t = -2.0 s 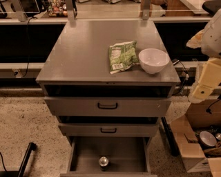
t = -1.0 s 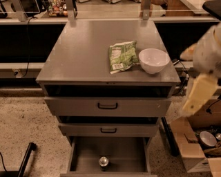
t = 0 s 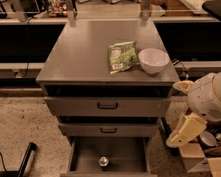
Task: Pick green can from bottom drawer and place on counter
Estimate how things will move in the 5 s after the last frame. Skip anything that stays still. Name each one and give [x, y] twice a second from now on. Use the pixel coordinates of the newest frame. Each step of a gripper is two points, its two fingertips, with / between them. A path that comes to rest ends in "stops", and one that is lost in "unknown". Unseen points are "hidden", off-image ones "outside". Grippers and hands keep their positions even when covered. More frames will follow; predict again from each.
robot gripper: [173, 85]/[168, 143] [159, 95]/[155, 148] [149, 111]/[137, 156] [151, 111]/[139, 155] [147, 118]/[137, 158] [149, 121]/[141, 162] [147, 122]/[139, 162] [141, 127]/[132, 163] [137, 131]/[128, 165] [132, 134]/[124, 165] [123, 140]/[118, 165]

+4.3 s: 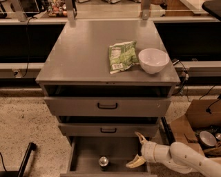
robot gripper: [135, 132]/[126, 166] [126, 138]/[120, 165] [118, 144]/[113, 164] [112, 147]/[110, 167] [116, 141]/[112, 174] [115, 141]/[111, 173] [112, 142]/[109, 172] [107, 145]/[105, 169] [103, 148]/[102, 169] [102, 150]/[101, 169] [102, 152]/[102, 168]

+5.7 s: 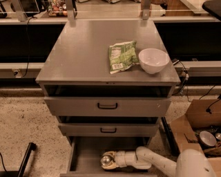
green can: [105, 162] [108, 159] [110, 156] [111, 155] [109, 155] [108, 155] [108, 154] [110, 154] [108, 152] [95, 145] [83, 135]
robot gripper: [103, 155]/[103, 167] [105, 152]/[105, 165] [107, 149]/[107, 163] [108, 147]/[108, 162] [107, 147]/[106, 163] [105, 146]/[105, 164] [103, 145]/[105, 163] [105, 144]/[108, 163] [103, 142]/[106, 161] [89, 134]/[94, 154] [75, 123]/[80, 143]

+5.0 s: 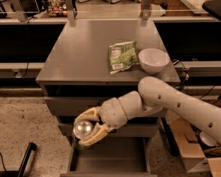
green can: [83, 135] [72, 111] [69, 81] [82, 66] [90, 58] [92, 53] [86, 50] [86, 48] [88, 49] [90, 51] [93, 51]
robot gripper: [75, 123]/[80, 143] [61, 98]/[65, 117] [59, 65]/[60, 82] [74, 50]/[74, 63] [84, 42]/[83, 54] [86, 38]/[85, 49] [80, 35]/[78, 45] [81, 34]/[78, 41] [83, 35]/[79, 41] [86, 37]/[81, 42] [88, 38]/[81, 43]

